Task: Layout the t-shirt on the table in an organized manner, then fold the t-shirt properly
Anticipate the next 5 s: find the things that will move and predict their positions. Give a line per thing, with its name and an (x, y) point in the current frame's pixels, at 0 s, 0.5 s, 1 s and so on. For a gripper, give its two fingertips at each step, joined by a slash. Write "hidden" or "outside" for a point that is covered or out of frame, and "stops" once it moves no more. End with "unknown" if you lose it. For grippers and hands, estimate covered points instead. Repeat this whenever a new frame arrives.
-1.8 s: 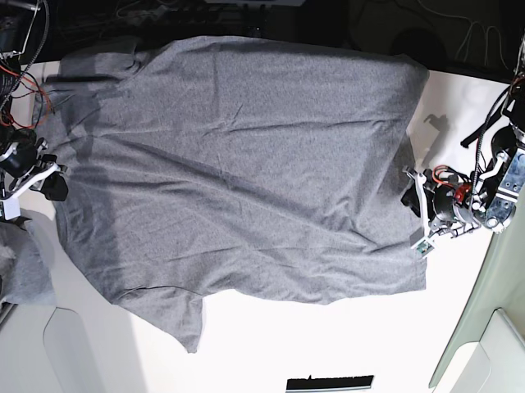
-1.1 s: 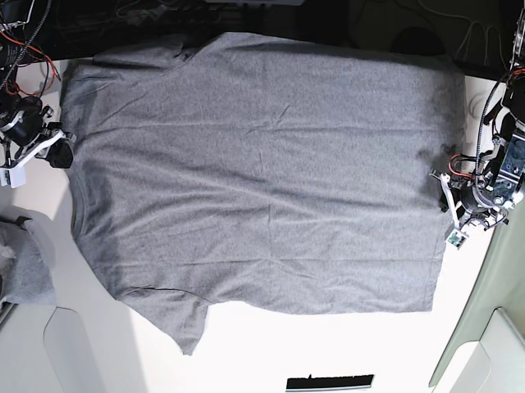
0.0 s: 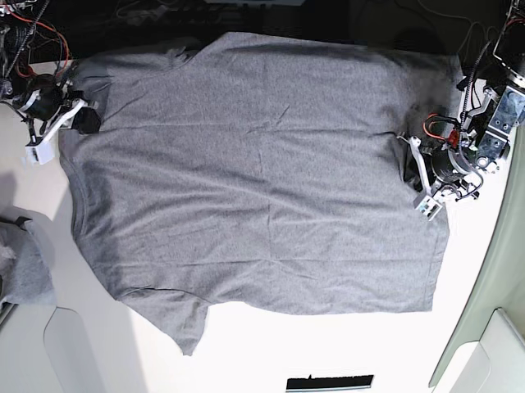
grey t-shirt: (258, 179) (248, 194) (244, 202) (244, 204) (244, 204) (244, 204) (244, 202) (244, 193) (243, 201) (245, 217) (248, 222)
robot's left gripper: (401, 167)/(390, 156) (399, 214)/(387, 206) (400, 228)/(387, 220) (430, 197)/(415, 188) (431, 141)/(413, 136) (437, 138)/(418, 133) (422, 125)/(422, 125) (423, 123)/(422, 122) (451, 134)/(450, 134) (455, 167)/(454, 167) (447, 178)/(435, 174)
robot's right gripper: (98, 131)/(98, 131) (89, 172)/(89, 172) (82, 207)/(82, 207) (44, 171)/(40, 169) (63, 123)/(48, 119) (92, 119)/(77, 117) (104, 115)/(104, 115) (72, 111)/(72, 111) (41, 120)/(40, 120) (56, 196)/(55, 196) (100, 219)/(83, 217)

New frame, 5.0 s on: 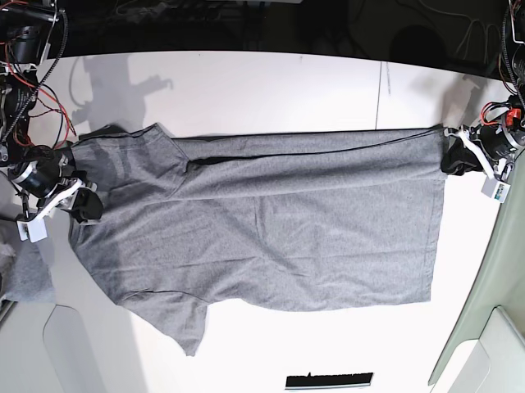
grey t-shirt: (248, 222) (248, 222) (248, 222) (242, 203) (237, 184) (233, 169) (233, 167) (233, 165) (234, 165) (236, 165) (238, 165)
robot's left gripper: (445, 176)/(436, 173) (465, 159)/(450, 158) (451, 156)/(433, 156) (422, 154)/(420, 154) (427, 130)/(426, 130) (425, 116)/(424, 115) (457, 142)/(441, 135) (448, 156)/(428, 145) (449, 221)/(424, 214) (429, 234)/(406, 240) (405, 234)/(397, 235)
robot's right gripper: (99, 220)/(86, 219) (34, 201)/(18, 193) (59, 176)/(40, 163) (97, 190)/(92, 187) (62, 151)/(60, 150) (53, 115)/(50, 114) (8, 148)/outside (44, 246)/(24, 239) (64, 212)/(44, 206) (67, 212)/(47, 206) (80, 223)/(73, 221)

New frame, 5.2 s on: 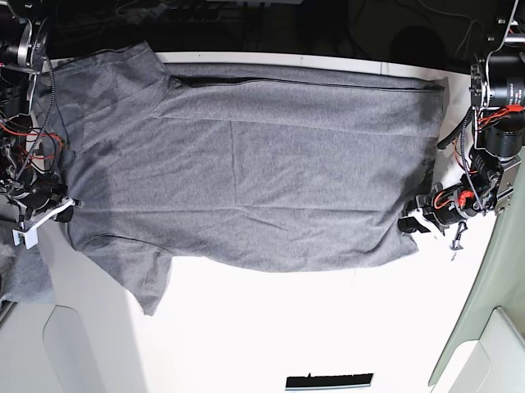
grey t-shirt: (239, 165) (224, 147) (220, 133) (220, 129) (220, 129) (220, 130) (226, 126) (228, 121) (225, 115) stops
robot's left gripper: (395, 226)/(394, 226) (418, 209)/(417, 209) (412, 172)/(411, 171) (399, 165)/(398, 164) (399, 163)/(398, 162) (399, 162)/(398, 161) (405, 167)/(404, 166) (403, 143)/(401, 141) (434, 149)/(419, 137) (431, 151)/(412, 145) (441, 136)/(420, 135)
robot's right gripper: (69, 223)/(68, 223) (50, 211)/(49, 211) (41, 160)/(38, 160) (52, 237)/(30, 232) (106, 225)/(84, 222) (116, 234)/(115, 234) (76, 203)/(76, 203) (77, 124)/(76, 124) (70, 136)/(49, 139) (90, 135)/(90, 135) (101, 132)/(101, 132)

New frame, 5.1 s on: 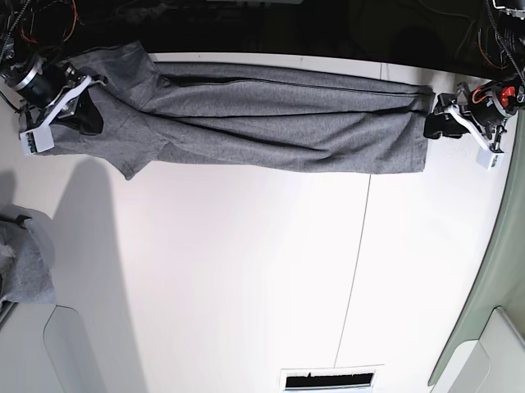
grey t-shirt: (225, 115) (225, 115) (222, 116) (220, 116) (216, 119) (206, 119) (196, 117) (197, 118) (194, 122) (189, 133) (195, 136)
robot's left gripper: (441, 140)/(420, 139) (438, 145)/(421, 141) (416, 132)/(395, 126) (386, 129)/(383, 128) (418, 176)/(415, 174) (306, 155)/(303, 152) (252, 130)/(229, 106) (250, 142)/(227, 120) (306, 168)/(282, 151) (333, 126)/(311, 112) (302, 115)/(280, 99)
robot's right gripper: (100, 134)/(100, 134) (100, 133)/(100, 133) (100, 133)/(100, 133) (100, 133)/(100, 133) (100, 143)/(100, 143) (97, 140)/(97, 140) (56, 155)/(36, 153) (73, 112)/(56, 108) (87, 127)/(84, 127) (53, 180)/(50, 180) (209, 167)/(206, 168)

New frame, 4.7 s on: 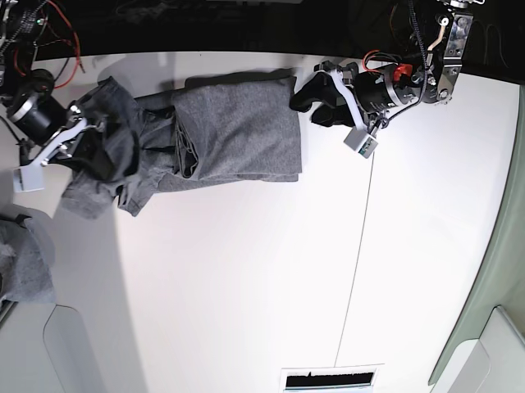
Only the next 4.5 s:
grey t-shirt: (189, 138) (199, 135) (210, 132) (220, 132) (231, 143) (241, 155) (249, 164) stops
robot's left gripper: (308, 116)/(287, 99) (302, 115)/(280, 99) (351, 146)/(331, 134) (265, 114)/(264, 112) (253, 112)/(251, 111) (283, 214)/(282, 214) (331, 220)/(330, 219) (354, 86)/(353, 84) outside outside
robot's right gripper: (110, 182)/(107, 182) (267, 146)/(245, 158) (268, 188)/(238, 204) (168, 252)/(167, 252) (188, 217)/(188, 217) (206, 177)/(206, 177) (160, 215)/(159, 215) (127, 123)/(127, 124) outside outside

